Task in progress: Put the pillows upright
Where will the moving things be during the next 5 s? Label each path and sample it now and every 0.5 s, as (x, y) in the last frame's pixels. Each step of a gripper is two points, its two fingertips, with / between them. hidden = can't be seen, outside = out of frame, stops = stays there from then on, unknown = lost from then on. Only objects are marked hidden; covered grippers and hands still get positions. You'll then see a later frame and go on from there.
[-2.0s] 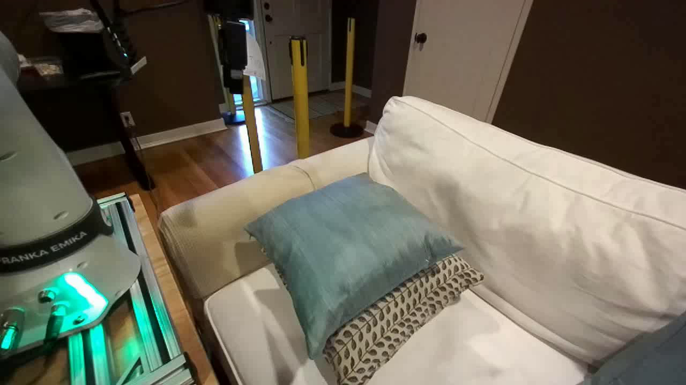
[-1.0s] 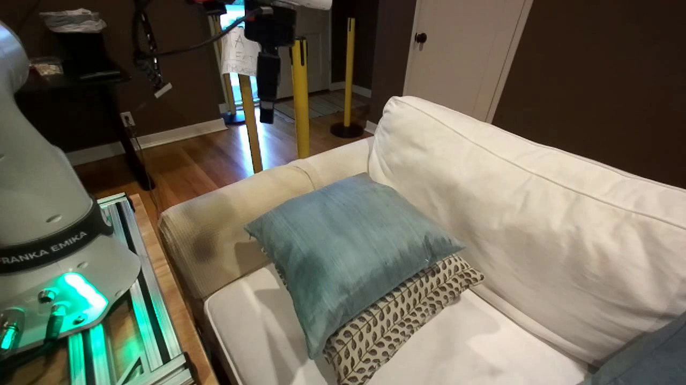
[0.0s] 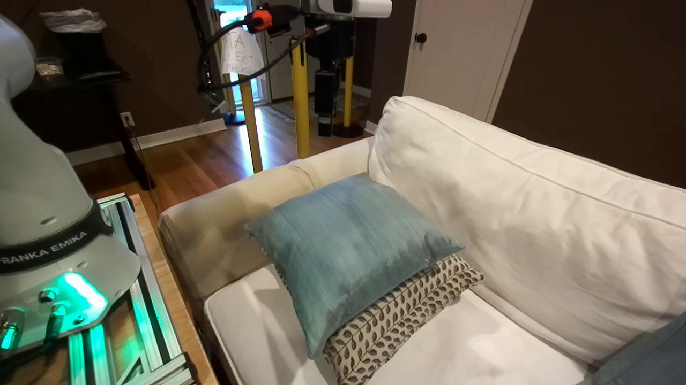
teal pillow: (346, 250) (346, 250) (346, 250) (346, 250) (346, 250) (346, 250) (346, 250) (347, 250) (348, 248) (354, 247) (391, 254)
gripper: (327, 136)/(331, 119) (335, 151)/(339, 131) (376, 198)/(374, 172) (412, 224)/(408, 196) (432, 236)/(427, 208) (441, 233)/(434, 206) (446, 244)/(439, 217) (447, 249)/(442, 227) (448, 244)/(447, 237) (456, 238)/(456, 236) (493, 215)/(493, 213)

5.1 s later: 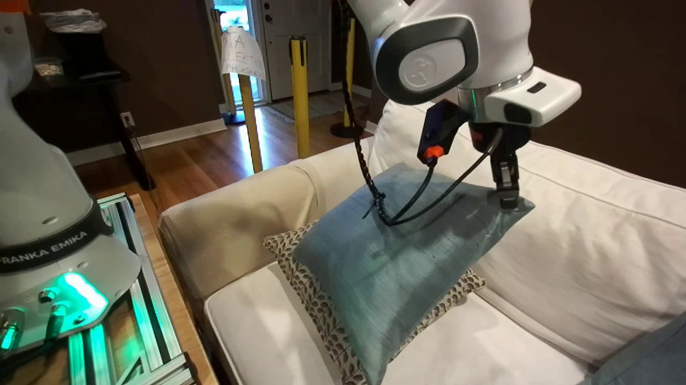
teal pillow: (403, 257) (430, 262) (458, 267) (497, 255) (569, 248) (570, 266) (582, 281) (570, 267) (557, 272) (555, 299) (557, 298)
gripper: (509, 206)/(509, 204) (568, 188)/(568, 186) (568, 186)/(567, 184) (602, 148)/(601, 146) (608, 127)/(606, 125) (626, 155)/(624, 153) (629, 173)/(627, 171) (613, 179)/(612, 176) (605, 153)/(605, 150) (631, 203)/(632, 186) (635, 228)/(632, 184)

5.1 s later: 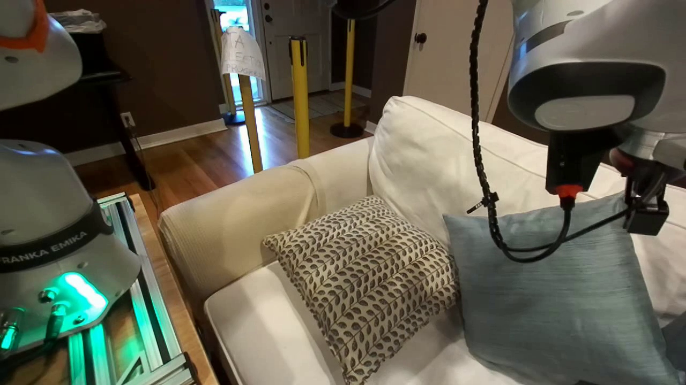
gripper: (633, 228)/(629, 180) (565, 191)/(554, 148) (496, 190)/(483, 154) (497, 195)/(483, 159) (424, 212)/(415, 182) (404, 230)/(392, 206) (415, 240)/(401, 218) (416, 243)/(403, 222) (408, 248)/(398, 233) (413, 231)/(410, 228) (411, 202)/(410, 201)

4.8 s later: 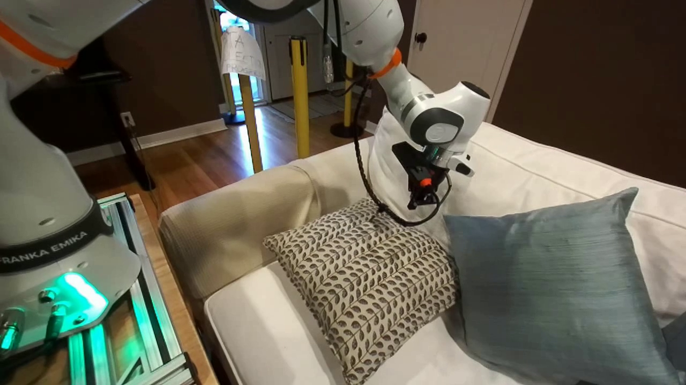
leaf-patterned pillow: (364, 280) (364, 280) (364, 280) (364, 280) (364, 280) (364, 279) (364, 271) (364, 260) (369, 240) (387, 217) (393, 215)
gripper: (411, 210)/(411, 209) (415, 211)/(411, 204) (412, 238)/(398, 220) (423, 245)/(404, 227) (410, 254)/(399, 242) (404, 245)/(402, 243) (407, 227)/(406, 226) (390, 201)/(389, 199) (388, 182)/(387, 180) (404, 162)/(403, 160) (415, 160)/(414, 158)

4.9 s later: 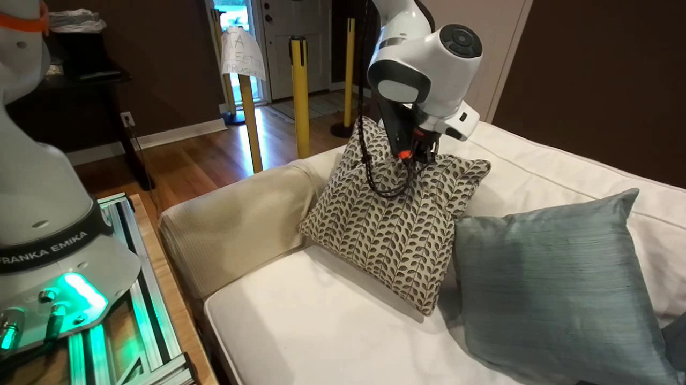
teal pillow: (555, 297) (555, 297) (555, 297) (555, 297) (555, 297) (558, 299) (559, 299) (557, 296) (546, 288) (537, 284) (552, 304)
gripper: (414, 160)/(413, 158) (433, 161)/(428, 148) (489, 179)/(470, 154) (532, 209)/(505, 190) (543, 234)/(519, 215) (548, 242)/(535, 231) (541, 238)/(541, 237) (537, 228)/(537, 228) (539, 216)/(539, 216) (529, 209)/(530, 208) (516, 225)/(520, 208)

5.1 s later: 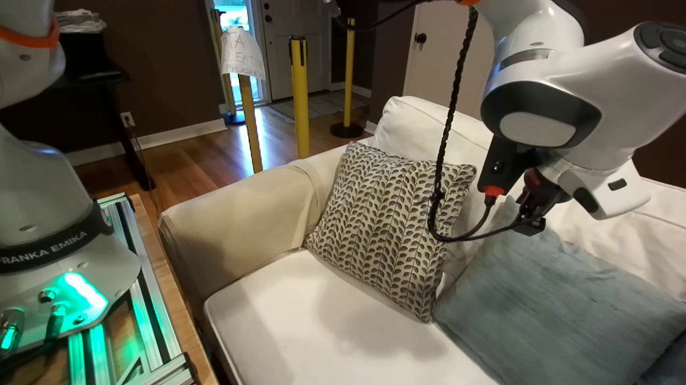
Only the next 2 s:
gripper: (515, 230)/(520, 207) (533, 223)/(523, 186) (531, 187)/(500, 158) (524, 158)/(482, 141) (499, 143)/(461, 125)

